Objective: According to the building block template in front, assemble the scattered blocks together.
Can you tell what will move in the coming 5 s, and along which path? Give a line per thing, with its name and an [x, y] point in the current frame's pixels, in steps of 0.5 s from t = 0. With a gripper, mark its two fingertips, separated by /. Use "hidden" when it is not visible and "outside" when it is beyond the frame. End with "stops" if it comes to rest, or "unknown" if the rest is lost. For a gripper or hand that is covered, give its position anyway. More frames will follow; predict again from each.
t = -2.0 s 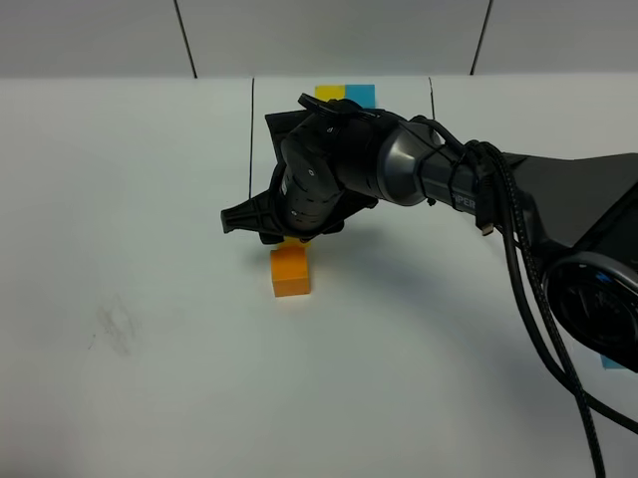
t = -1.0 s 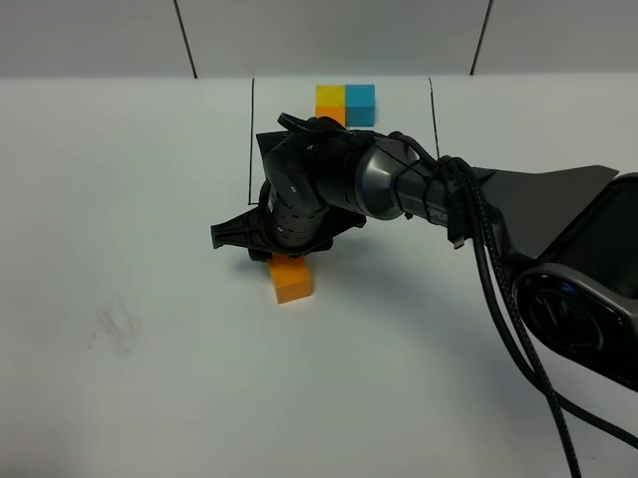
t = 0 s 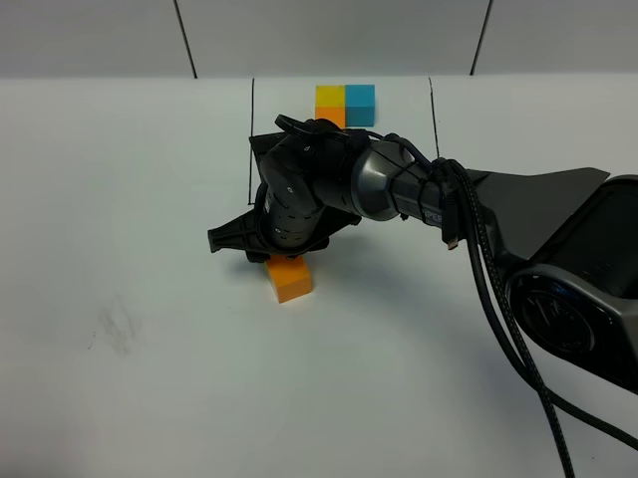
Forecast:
black robot gripper: [258, 256]/[299, 246] [254, 258]/[306, 242] [238, 261]/[327, 232] [226, 210]/[321, 168] [250, 177]/[296, 161] [294, 160]/[325, 158] [356, 123]/[384, 125] [416, 93]/[439, 99] [480, 59]/[499, 70] [557, 77]/[574, 90] [609, 145]/[622, 153]

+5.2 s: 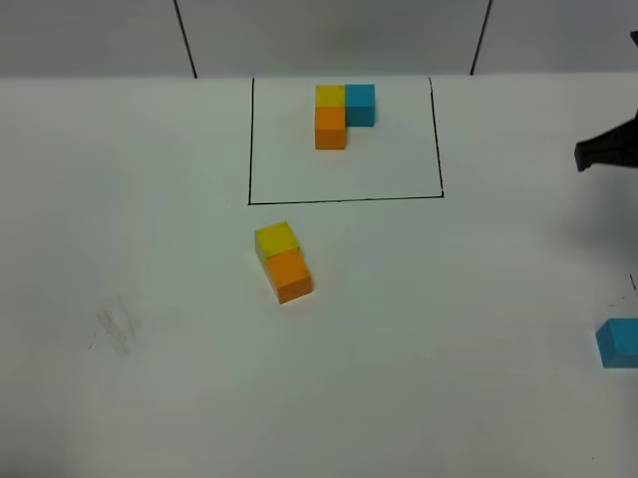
blue block: [620, 344] [620, 344] [620, 344] [620, 344] [620, 344] [616, 343] [613, 342] [613, 301] [586, 271] [551, 273] [536, 267]
black robot gripper: [626, 167]/[636, 173] [636, 282]/[636, 284] [626, 315]/[636, 315] [605, 328]/[636, 328] [584, 341]/[636, 341] [590, 346]/[636, 345] [595, 351]/[636, 350] [599, 316]/[636, 310] [581, 292]/[606, 268] [561, 298]/[565, 256] [550, 291]/[546, 248]

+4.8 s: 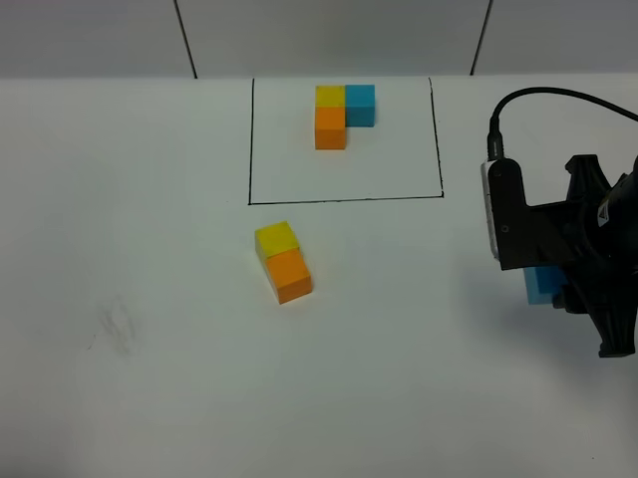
blue block: [546, 278] [515, 243] [472, 211] [411, 208] [364, 206] [333, 205] [321, 208] [313, 212] [309, 217] [310, 222] [311, 236]
black robot gripper: [561, 302]/[556, 259] [526, 268]/[523, 225] [485, 234]/[477, 192] [425, 230]/[411, 189] [380, 225]/[363, 188] [350, 223]/[332, 187] [337, 226]/[320, 189] [328, 230]/[311, 194] [324, 234]/[307, 199] [324, 240]/[308, 204] [325, 252]/[309, 216]

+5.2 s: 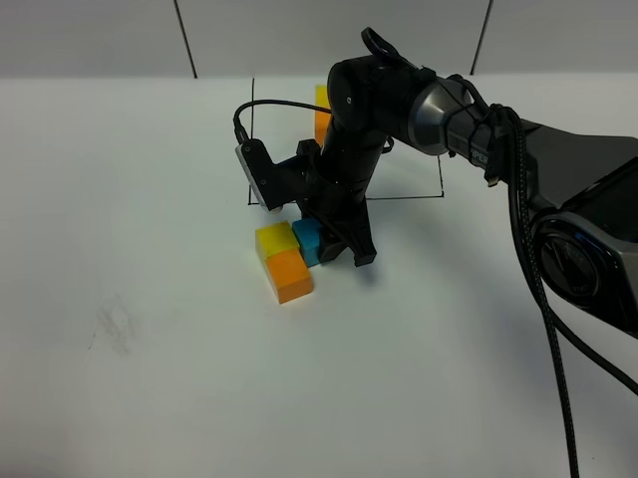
black robot gripper: [326, 257]/[310, 221] [321, 254]/[305, 218] [324, 260]/[304, 216] [327, 265]/[302, 215] [330, 271]/[301, 213] [335, 239]/[311, 190] [343, 210]/[325, 170] [364, 187]/[362, 159] [406, 141]/[434, 149] [513, 100]/[538, 111] [618, 195]/[632, 210]

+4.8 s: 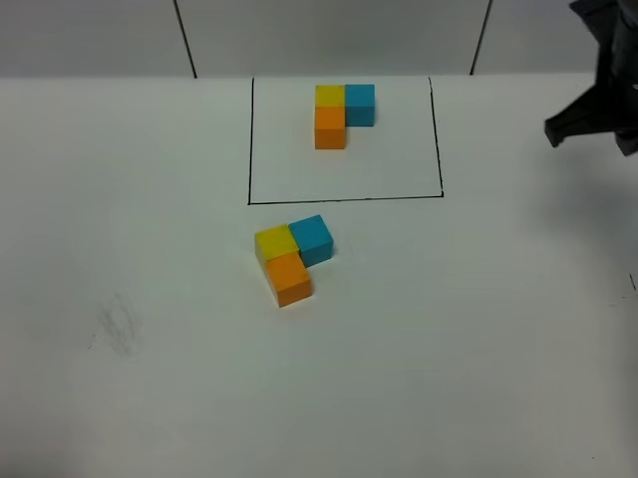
black robot gripper: [604, 131]/[628, 149] [636, 284]/[636, 294] outside outside outside outside outside outside outside outside outside

